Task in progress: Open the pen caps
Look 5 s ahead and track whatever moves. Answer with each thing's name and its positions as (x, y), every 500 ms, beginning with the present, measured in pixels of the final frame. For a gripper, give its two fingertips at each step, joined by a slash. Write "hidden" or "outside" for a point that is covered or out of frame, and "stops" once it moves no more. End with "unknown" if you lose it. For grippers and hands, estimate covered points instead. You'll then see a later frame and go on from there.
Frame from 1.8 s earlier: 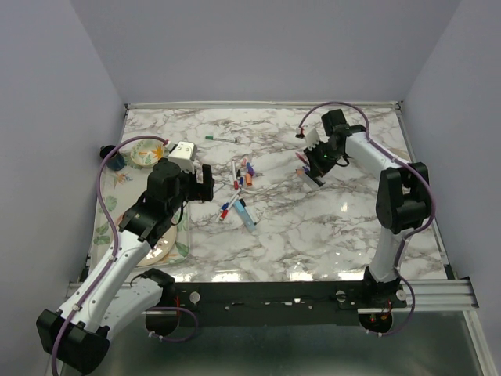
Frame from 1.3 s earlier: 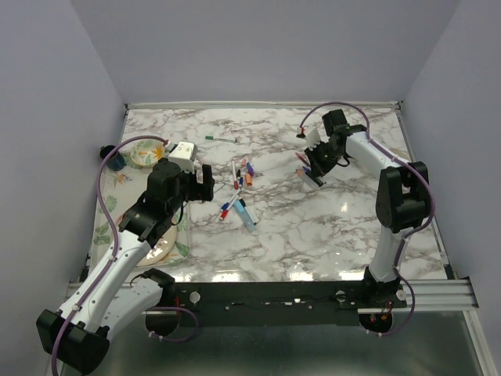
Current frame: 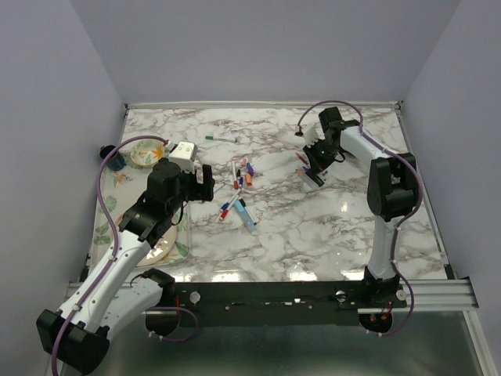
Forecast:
robot's left gripper: (187, 175)/(213, 180) (187, 175)/(213, 180) (187, 175)/(213, 180) (188, 175)/(213, 180) (189, 176)/(215, 181) (193, 180)/(217, 185) (196, 184)/(219, 189) (200, 185)/(223, 188) (222, 209)/(238, 206) (228, 215)/(243, 211) (232, 215)/(247, 211)
robot's right gripper: (314, 174)/(314, 173) (313, 176)/(314, 175) (312, 177)/(315, 174) (312, 176)/(317, 171) (316, 167)/(321, 163) (313, 176)/(318, 169) (319, 184)/(326, 171) (313, 192)/(328, 170) stops

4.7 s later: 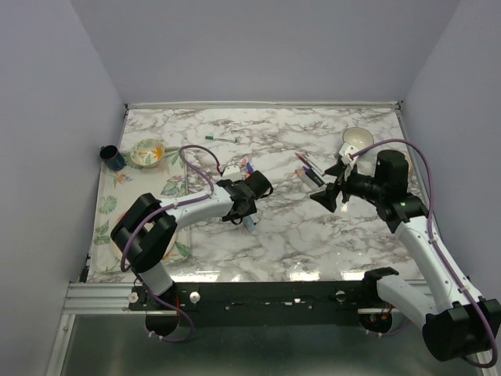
light blue highlighter body: (247, 220) (247, 220) (247, 220) (247, 220) (247, 220) (245, 221) (244, 220) (251, 217) (271, 204) (290, 190) (301, 188)
light blue highlighter cap: hidden hidden hidden hidden hidden hidden hidden (251, 200) (271, 184) (289, 170) (299, 169)
robot's left gripper: (230, 215)/(246, 210) (232, 216)/(248, 211) (234, 217)/(249, 213) (237, 217)/(250, 213) (239, 216)/(248, 213) (239, 219)/(245, 217) (237, 220)/(241, 219) (247, 214)/(252, 213) (271, 198)/(275, 198) (290, 184)/(293, 183) (301, 184)/(305, 183)
robot's right gripper: (311, 194)/(325, 172) (311, 195)/(324, 173) (311, 196)/(324, 174) (311, 196)/(324, 174) (311, 196)/(324, 174) (311, 196)/(324, 174) (311, 196)/(324, 174) (309, 199)/(321, 177) (304, 208)/(311, 188) (301, 208)/(307, 190) (299, 200)/(308, 186)

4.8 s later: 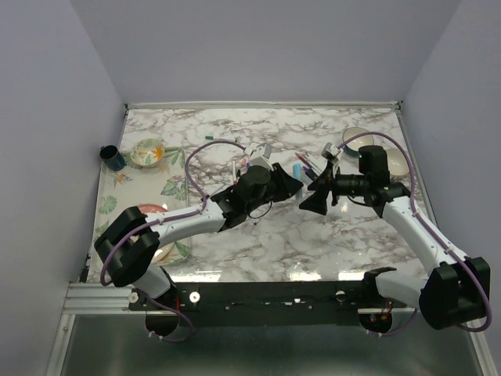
light blue highlighter body: (298, 190) (306, 186) (307, 183) (308, 183) (305, 185) (300, 190) (306, 185) (312, 182) (312, 186) (314, 190) (315, 190)
light blue highlighter cap: (297, 170) (302, 168) (299, 167) (298, 168) (294, 169) (254, 151) (232, 163) (230, 186) (230, 192) hidden hidden
robot's left gripper: (297, 184)/(301, 183) (304, 183)/(308, 182) (300, 182)/(311, 179) (295, 176)/(307, 174) (297, 174)/(299, 174) (250, 146)/(252, 145) (235, 168)/(237, 167) (230, 192)/(232, 191) (231, 197)/(234, 197) (243, 186)/(246, 186) (246, 180)/(249, 180)
robot's right gripper: (300, 205)/(307, 188) (300, 195)/(307, 188) (302, 193)/(302, 193) (301, 196)/(301, 196) (300, 197)/(300, 197) (297, 200)/(297, 200) (309, 192)/(309, 192) (317, 187)/(318, 187) (316, 196)/(320, 193) (317, 192)/(323, 186) (315, 188)/(322, 182)

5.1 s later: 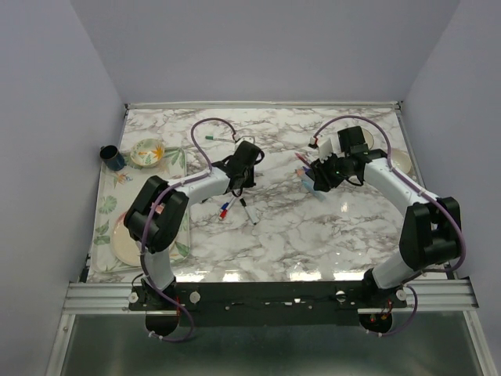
robot's left gripper: (246, 180)/(249, 180) (241, 179)/(248, 179) (237, 177)/(249, 178) (215, 185)/(238, 185) (206, 198)/(229, 195) (216, 214)/(238, 209) (226, 221)/(249, 215) (231, 224)/(254, 218) (231, 226)/(254, 220) (238, 218)/(259, 213) (239, 206)/(248, 203)

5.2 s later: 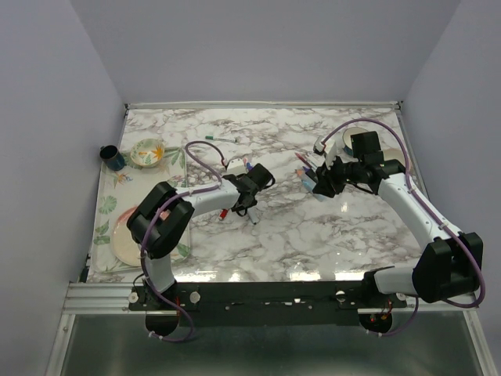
white marker body: (250, 214) (246, 215) (247, 217) (252, 220) (265, 213) (279, 206) (289, 200) (295, 196) (300, 195) (301, 196) hidden
black marker cap: hidden hidden hidden (252, 204) (266, 196) (279, 188) (289, 182) (295, 178) (299, 177) (293, 175) (272, 166)
robot's left gripper: (238, 205)/(246, 202) (240, 202)/(242, 202) (241, 205)/(242, 205) (253, 203)/(254, 203) (267, 189)/(268, 189) (279, 187)/(280, 187) (292, 181)/(293, 181) (296, 176)/(297, 175) (297, 175)/(301, 174) (300, 175)/(303, 175) (284, 172)/(285, 172)
robot's right gripper: (313, 190)/(318, 182) (313, 190)/(318, 182) (313, 190)/(318, 182) (308, 193)/(312, 184) (300, 200)/(301, 193) (297, 202)/(297, 195) (296, 203)/(295, 196) (293, 200)/(294, 196) (294, 198)/(294, 198) (295, 200)/(295, 200) (285, 198)/(285, 198)

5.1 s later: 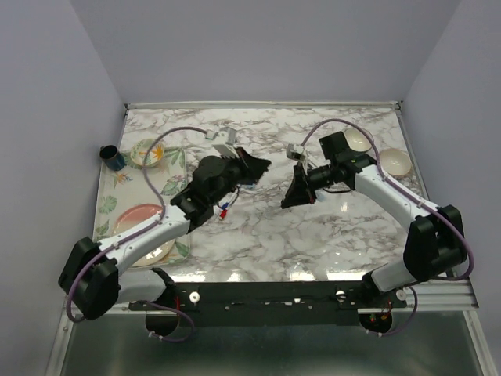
black marker cap: (268, 164) hidden hidden hidden (246, 191) stops
robot's left gripper: (268, 160)/(268, 160) (223, 158)/(224, 158) (232, 193)/(233, 193) (242, 186)/(242, 186) (241, 185)/(246, 184) (234, 178)/(247, 176) (207, 186)/(228, 182) (201, 209)/(220, 203) (201, 209)/(220, 203) (206, 214)/(224, 208) (218, 209)/(230, 208)
robot's right gripper: (282, 203)/(282, 203) (288, 210)/(288, 210) (296, 202)/(296, 202) (297, 202)/(297, 202) (297, 202)/(297, 202) (302, 199)/(302, 199) (309, 200)/(309, 199) (313, 204)/(314, 203) (315, 203)/(318, 199) (317, 197)/(320, 192) (312, 197)/(315, 193)

